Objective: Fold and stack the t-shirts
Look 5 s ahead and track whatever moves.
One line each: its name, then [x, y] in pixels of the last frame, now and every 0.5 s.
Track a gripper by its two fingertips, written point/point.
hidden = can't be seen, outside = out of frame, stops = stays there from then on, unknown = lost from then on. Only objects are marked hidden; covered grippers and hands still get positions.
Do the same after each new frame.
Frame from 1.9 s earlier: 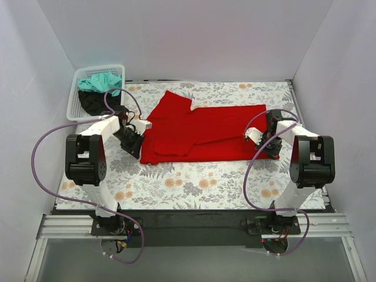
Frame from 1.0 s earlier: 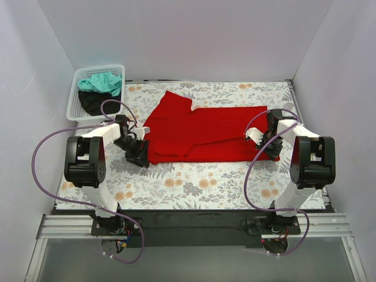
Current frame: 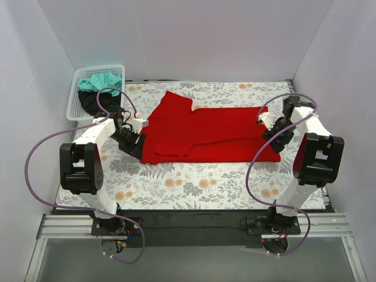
red t-shirt: [206, 132] [206, 132] [206, 132] [206, 132] [206, 132] [206, 132] [206, 134] [204, 141] stops
robot's left gripper: [135, 156]/[142, 159] [136, 154]/[144, 157] [138, 156]/[146, 158] [139, 157]/[147, 159] [140, 156]/[148, 158] [143, 158]/[145, 158] [140, 157]/[141, 158] [135, 169]/[138, 171] [141, 113]/[150, 116] [151, 114]/[160, 115] [151, 110]/[161, 112]
robot's right gripper: [275, 153]/[280, 146] [275, 159]/[281, 157] [275, 156]/[279, 155] [275, 156]/[279, 156] [276, 158]/[281, 158] [279, 158]/[279, 158] [282, 165]/[282, 165] [279, 172]/[284, 170] [278, 123]/[286, 118] [260, 117]/[267, 110] [261, 114]/[261, 114]

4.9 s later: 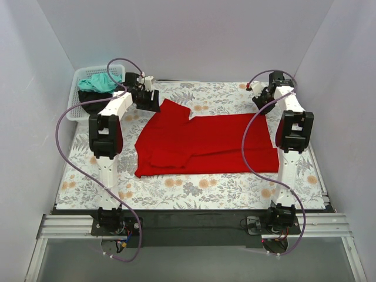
red t-shirt: [204, 142] [204, 142] [204, 142] [205, 143] [207, 152] [208, 155] stops
robot's left gripper: [151, 110]/[161, 111] [159, 110]/[167, 113] [162, 109]/[163, 110] [156, 107]/[157, 108] [152, 135]/[153, 135] [151, 143]/[152, 143] [150, 150]/[151, 150] [150, 154]/[151, 154] [146, 162]/[151, 164] [154, 139]/[159, 143] [183, 138]/[188, 142]
robot's right gripper: [261, 114]/[262, 113] [261, 114]/[261, 114] [264, 117]/[264, 117] [270, 120]/[270, 120] [272, 137]/[272, 137] [272, 140]/[272, 140] [273, 146]/[273, 146] [274, 150]/[274, 150] [276, 154]/[277, 151] [278, 149]/[280, 146] [270, 146]/[271, 144]

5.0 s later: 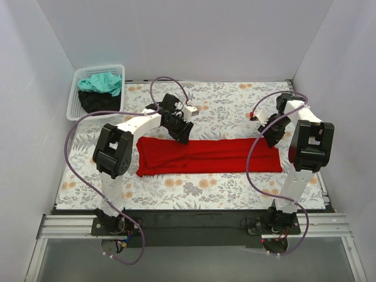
red t-shirt: [209, 156] [209, 156] [209, 156] [209, 156] [209, 156] [206, 144] [205, 139] [201, 147] [196, 151] [194, 146] [194, 139]
robot's left gripper: [184, 140]/[189, 144] [191, 154]/[193, 157] [189, 159]/[192, 163] [175, 149]/[180, 154] [163, 162]/[168, 164] [172, 109]/[176, 112] [171, 101]/[177, 104] [171, 115]/[178, 116] [179, 129]/[184, 130] [182, 122]/[187, 123] [181, 115]/[187, 115]
robot's right gripper: [269, 147]/[271, 144] [271, 154]/[271, 154] [273, 162]/[274, 160] [275, 155]/[276, 152] [267, 158]/[268, 156] [239, 182]/[239, 180] [225, 168]/[225, 166] [213, 186]/[213, 185] [193, 170]/[194, 166] [203, 132]/[204, 130] [203, 128]/[207, 123]

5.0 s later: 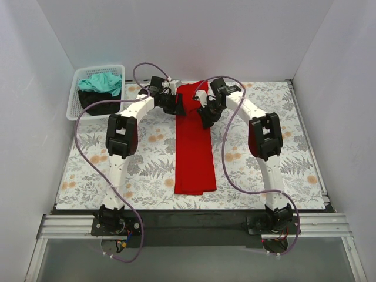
red t-shirt: [194, 139] [194, 138] [194, 138] [194, 138] [193, 141] [193, 130] [192, 124] [192, 122] stops
robot's left gripper: [181, 115]/[187, 115] [170, 133]/[173, 144] [178, 181]/[175, 195] [183, 183]/[180, 195] [184, 190]/[184, 191] [184, 159]/[184, 161] [183, 130]/[183, 132] [183, 124]/[183, 126] [182, 122]/[183, 124] [168, 111]/[173, 119] [177, 146]/[178, 157]
robot's right gripper: [203, 128]/[207, 123] [215, 158]/[215, 147] [215, 193]/[211, 183] [210, 190]/[208, 185] [209, 191]/[209, 191] [207, 160]/[207, 160] [206, 131]/[206, 131] [204, 125]/[204, 125] [205, 125]/[204, 124] [213, 114]/[213, 107] [206, 150]/[205, 141]

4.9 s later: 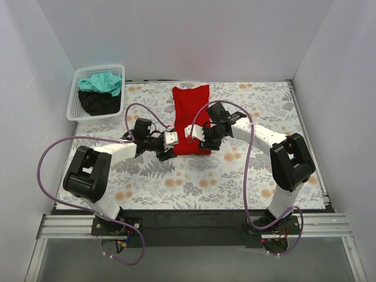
red t-shirt: [192, 121] [192, 121] [192, 119] [191, 134] [189, 158] [187, 162] [186, 156] [186, 154] [185, 152] [186, 148] [187, 146]
robot's left gripper: [176, 145]/[177, 156] [181, 149]/[181, 159] [181, 144]/[181, 146] [181, 128]/[181, 129] [174, 160]/[174, 162] [171, 159]/[172, 160] [169, 138]/[169, 139] [168, 137]/[169, 137] [169, 134]/[170, 134] [170, 125]/[171, 127] [158, 120]/[167, 121]
robot's right gripper: [206, 149]/[205, 140] [206, 157]/[205, 150] [207, 148]/[207, 148] [210, 129]/[210, 129] [208, 163]/[208, 163] [204, 159]/[204, 159] [200, 137]/[200, 137] [196, 138]/[196, 138] [198, 137]/[198, 137] [201, 132]/[201, 130] [207, 124]/[214, 112]

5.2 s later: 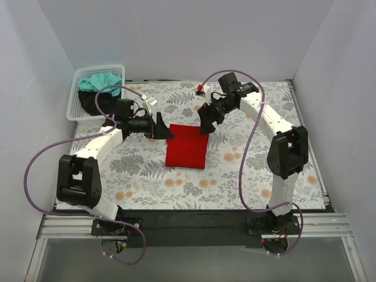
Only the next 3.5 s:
red t-shirt: [187, 146] [186, 147] [187, 147] [186, 147] [167, 149] [125, 156] [106, 161] [103, 162]
robot's left gripper: [167, 136]/[175, 136] [174, 167]/[181, 159] [158, 154]/[169, 150] [183, 140]/[199, 149] [167, 144]/[183, 153] [116, 159]/[131, 168] [96, 161]/[111, 170] [105, 120]/[122, 128]
robot's right gripper: [199, 134]/[206, 124] [191, 167]/[197, 167] [204, 160]/[211, 157] [218, 139]/[231, 131] [223, 140]/[236, 133] [226, 139]/[239, 131] [226, 137]/[240, 128] [227, 129]/[241, 121]

